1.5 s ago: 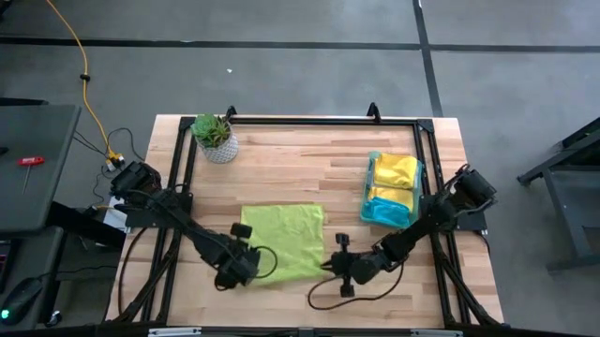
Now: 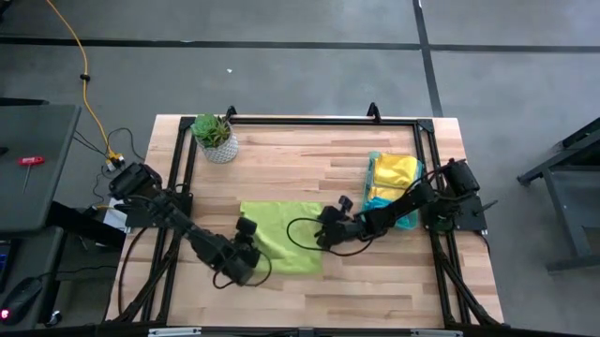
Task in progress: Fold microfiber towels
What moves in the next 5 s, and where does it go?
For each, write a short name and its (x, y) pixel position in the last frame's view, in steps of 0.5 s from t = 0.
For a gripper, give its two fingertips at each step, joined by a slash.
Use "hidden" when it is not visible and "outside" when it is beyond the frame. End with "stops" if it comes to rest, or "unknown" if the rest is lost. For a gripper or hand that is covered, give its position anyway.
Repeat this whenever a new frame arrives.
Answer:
lime green microfiber towel: (280, 239) (279, 239) (278, 239) (278, 239) (279, 237) (283, 232) (284, 225) stops
robot's left gripper: (252, 242)/(251, 246) (255, 234)/(254, 239) (245, 253)/(244, 258) (251, 233)/(250, 237) (253, 210)/(253, 210) (251, 201)/(251, 201) (249, 193)/(249, 193) (251, 181)/(251, 181) (258, 217)/(258, 217) stops
robot's right gripper: (317, 219)/(318, 218) (319, 215)/(319, 214) (314, 218)/(314, 217) (309, 209)/(309, 209) (312, 214)/(312, 214) (316, 199)/(316, 199) (317, 193)/(317, 193) (318, 186)/(318, 186) (318, 229)/(318, 229) (318, 230)/(318, 230) (315, 241)/(315, 241)

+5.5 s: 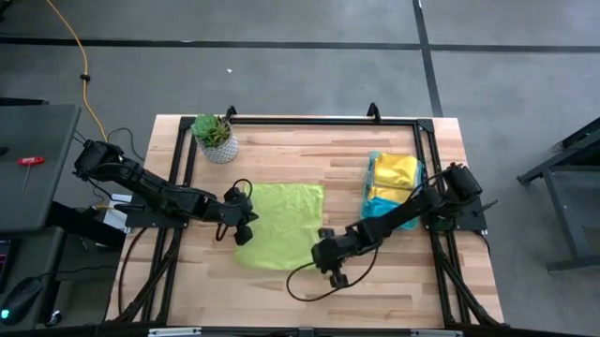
robot's left gripper: (257, 218)/(257, 218) (257, 221)/(257, 221) (265, 248)/(264, 255) (233, 262)/(231, 273) (235, 263)/(233, 273) (236, 264)/(234, 273) (237, 267)/(236, 267) stops
robot's right gripper: (317, 265)/(317, 265) (318, 273)/(318, 273) (318, 271)/(318, 271) (318, 271)/(318, 271) (317, 272)/(317, 272) (317, 271)/(317, 271) (314, 270)/(314, 270) (313, 263)/(313, 263) (326, 259)/(326, 259) (329, 266)/(329, 266) (319, 282)/(317, 272)

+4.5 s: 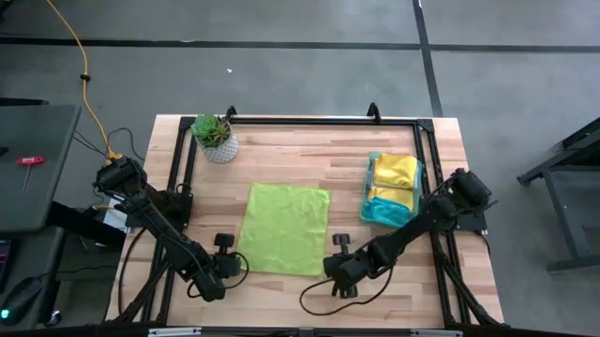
lime green microfiber towel: (284, 229) (284, 229) (284, 229) (284, 230) (284, 232) (284, 233) (284, 229) (284, 222) (284, 217) stops
robot's left gripper: (236, 266)/(236, 266) (236, 266)/(236, 266) (237, 266)/(237, 266) (238, 268)/(238, 268) (238, 269)/(238, 269) (240, 279)/(240, 279) (238, 235)/(238, 235) (241, 209)/(241, 209) (241, 198)/(241, 198) (246, 196)/(247, 198) (245, 201)/(248, 210)
robot's right gripper: (329, 266)/(329, 266) (319, 282)/(317, 272) (322, 284)/(319, 274) (322, 279)/(321, 269) (324, 270)/(324, 270) (322, 275)/(322, 275) (322, 235)/(322, 235) (322, 210)/(322, 210) (322, 203)/(322, 203) (322, 204)/(323, 203) (328, 209)/(330, 199)

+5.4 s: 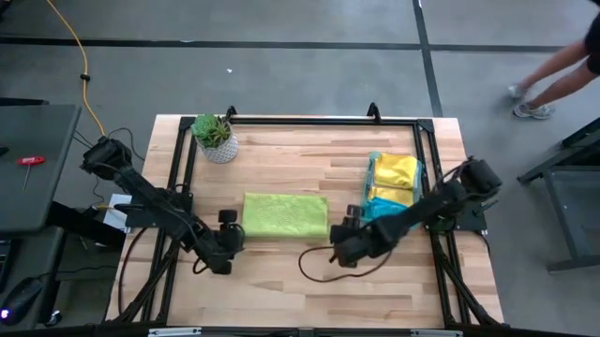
lime green microfiber towel: (285, 216) (285, 216) (285, 216) (285, 216) (285, 216) (289, 220) (291, 221) (291, 221) (291, 221) (288, 229) (286, 225)
robot's left gripper: (245, 237)/(244, 247) (247, 230)/(245, 240) (244, 229)/(243, 239) (246, 230)/(245, 239) (245, 231)/(244, 241) (243, 233)/(242, 241) (245, 246)/(245, 248) (250, 231)/(249, 240) (250, 234)/(249, 240) (245, 246)/(245, 246) (248, 229)/(248, 229)
robot's right gripper: (336, 236)/(338, 225) (330, 245)/(331, 234) (321, 249)/(321, 237) (320, 246)/(319, 236) (323, 246)/(322, 236) (324, 246)/(324, 246) (323, 245)/(323, 245) (323, 245)/(323, 245) (323, 245)/(323, 245) (323, 249)/(323, 249) (320, 229)/(320, 229)

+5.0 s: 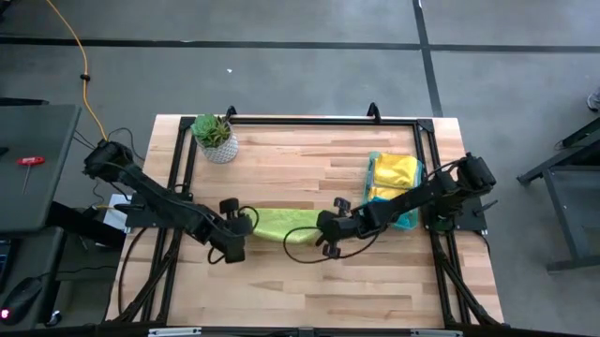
lime green microfiber towel: (286, 226) (286, 219) (286, 217) (286, 215) (286, 214) (286, 214) (284, 214) (283, 214) (277, 214) (280, 213) (282, 212)
robot's left gripper: (248, 231)/(248, 231) (246, 213)/(246, 213) (248, 207)/(248, 207) (248, 203)/(249, 205) (245, 196)/(249, 205) (244, 212)/(246, 221) (232, 206)/(237, 213) (232, 207)/(237, 213) (226, 211)/(231, 218) (225, 210)/(230, 217) (238, 217)/(241, 224)
robot's right gripper: (320, 230)/(320, 230) (323, 217)/(323, 217) (323, 213)/(323, 213) (322, 207)/(322, 207) (321, 201)/(326, 194) (332, 218)/(339, 209) (326, 213)/(335, 207) (319, 218)/(328, 212) (307, 220)/(316, 215) (314, 215)/(323, 210) (312, 216)/(320, 211)

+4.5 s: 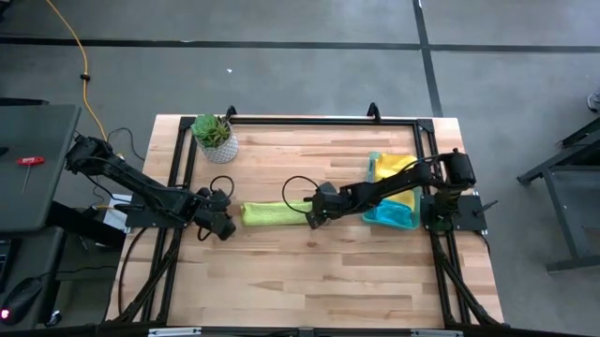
robot's left gripper: (226, 211)/(231, 217) (237, 217)/(241, 223) (240, 220)/(240, 220) (255, 214)/(255, 214) (261, 217)/(261, 217) stops
robot's right gripper: (314, 216)/(323, 211) (312, 215)/(320, 211) (322, 208)/(323, 208) (323, 210)/(323, 210) (311, 206)/(311, 206) (298, 205)/(298, 205) (291, 205)/(291, 205) (291, 204)/(291, 204) (277, 210)/(277, 210) (274, 209)/(274, 209) (267, 211)/(272, 203)

